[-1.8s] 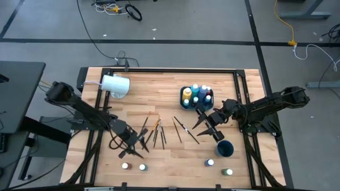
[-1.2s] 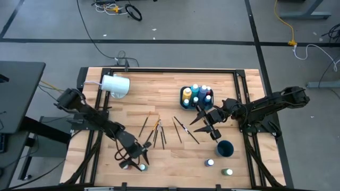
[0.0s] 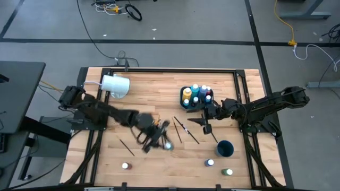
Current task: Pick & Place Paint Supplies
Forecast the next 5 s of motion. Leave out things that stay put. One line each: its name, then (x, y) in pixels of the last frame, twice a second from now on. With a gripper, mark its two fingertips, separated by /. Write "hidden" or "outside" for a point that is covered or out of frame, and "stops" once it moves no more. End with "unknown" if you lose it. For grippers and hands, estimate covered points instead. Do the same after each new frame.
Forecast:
teal paint bottle: (168, 146) (186, 117) (189, 112) (191, 108) (193, 103) stops
robot's left gripper: (173, 143)/(170, 148) (188, 113)/(186, 118) (193, 100)/(193, 105) (191, 99)/(191, 104) (189, 97)/(190, 101) (192, 102)/(192, 106) (183, 105)/(182, 111) (164, 106)/(164, 112) (163, 106)/(163, 111) (163, 99)/(164, 105) (166, 97)/(167, 103)
robot's right gripper: (187, 119)/(186, 112) (195, 110)/(195, 104) (198, 109)/(198, 102) (198, 109)/(198, 102) (198, 109)/(198, 102) (198, 116)/(198, 109) (206, 135)/(202, 128) (199, 146)/(195, 140) (200, 161)/(196, 153) (214, 172)/(210, 163) (229, 176)/(223, 168)

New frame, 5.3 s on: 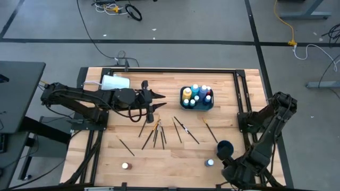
robot's right gripper: (229, 174)/(224, 168) (227, 173)/(224, 169) (230, 175)/(224, 168) (232, 177)/(227, 171) (232, 177)/(228, 172) (230, 176)/(227, 172) (221, 170)/(218, 165) (213, 132)/(211, 126) (212, 101)/(212, 97) (210, 105)/(210, 101) (209, 106)/(210, 102)

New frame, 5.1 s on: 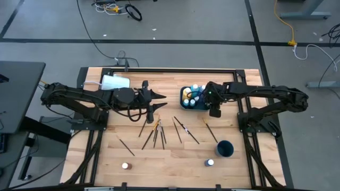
blue paint bottle: (209, 163) (209, 163) (209, 163) (209, 163) (209, 163) hidden hidden hidden hidden hidden (191, 138)
robot's right gripper: (209, 106)/(209, 102) (208, 107)/(208, 102) (208, 103)/(208, 98) (203, 104)/(203, 98) (197, 129)/(194, 124) (201, 155)/(197, 150) (207, 167)/(201, 160) (212, 167)/(206, 161) (213, 166)/(207, 160) (207, 164)/(204, 160) (195, 136)/(193, 133)

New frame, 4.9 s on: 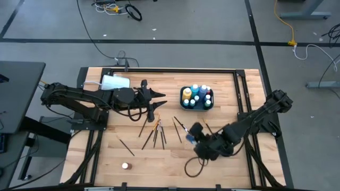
blue paint bottle: (191, 138) hidden hidden hidden hidden hidden hidden hidden (203, 98) stops
robot's left gripper: (166, 95)/(167, 101) (167, 98)/(167, 104) (167, 99)/(167, 105) (167, 99)/(167, 105) (167, 99)/(167, 105) (167, 99)/(167, 105) (166, 100)/(167, 106) (166, 100)/(166, 106) (159, 119)/(158, 125) (141, 119)/(140, 125) (140, 129)/(138, 134)
robot's right gripper: (195, 143)/(192, 139) (199, 115)/(198, 110) (200, 105)/(199, 101) (199, 102)/(199, 98) (207, 98)/(205, 92) (207, 97)/(205, 91) (207, 96)/(205, 89) (203, 96)/(202, 89) (184, 120)/(183, 113) (190, 132)/(187, 125) (192, 124)/(190, 117)

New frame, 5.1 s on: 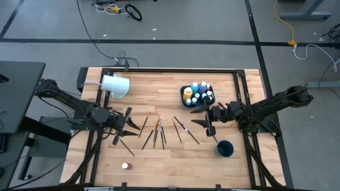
red paint bottle: (127, 166) (127, 166) (127, 166) (127, 166) (127, 166) (128, 166) (144, 152) (168, 129) (185, 114) stops
robot's left gripper: (141, 130)/(139, 135) (138, 155)/(132, 161) (132, 166)/(127, 171) (130, 165)/(125, 171) (130, 169)/(125, 175) (131, 167)/(127, 171) (145, 154)/(142, 159) (171, 121)/(170, 126) (187, 112)/(187, 117) stops
robot's right gripper: (191, 121)/(190, 113) (191, 119)/(190, 112) (191, 119)/(190, 112) (191, 119)/(190, 112) (191, 119)/(190, 112) (191, 119)/(190, 112) (191, 119)/(190, 112) (190, 121)/(189, 113) (189, 123)/(189, 113) (180, 121)/(181, 111) (179, 120)/(179, 114)

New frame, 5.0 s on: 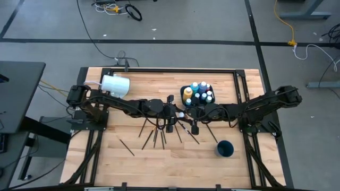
red paint bottle: (183, 115) (182, 113) (185, 109) (188, 109) (187, 108) (186, 108) (184, 108) stops
robot's left gripper: (186, 111)/(186, 116) (185, 105)/(186, 113) (173, 95)/(174, 103) (181, 107)/(181, 114) (185, 107)/(185, 116) (185, 105)/(186, 116) (186, 105)/(186, 115) (186, 106)/(186, 114) stops
robot's right gripper: (179, 119)/(179, 114) (179, 117)/(179, 112) (182, 112)/(183, 107) (181, 113)/(183, 107) (181, 111)/(183, 105) (181, 111)/(182, 105) (178, 111)/(179, 104) (178, 111)/(179, 105) (178, 112)/(179, 104) (179, 111)/(181, 104) (182, 111)/(183, 105)

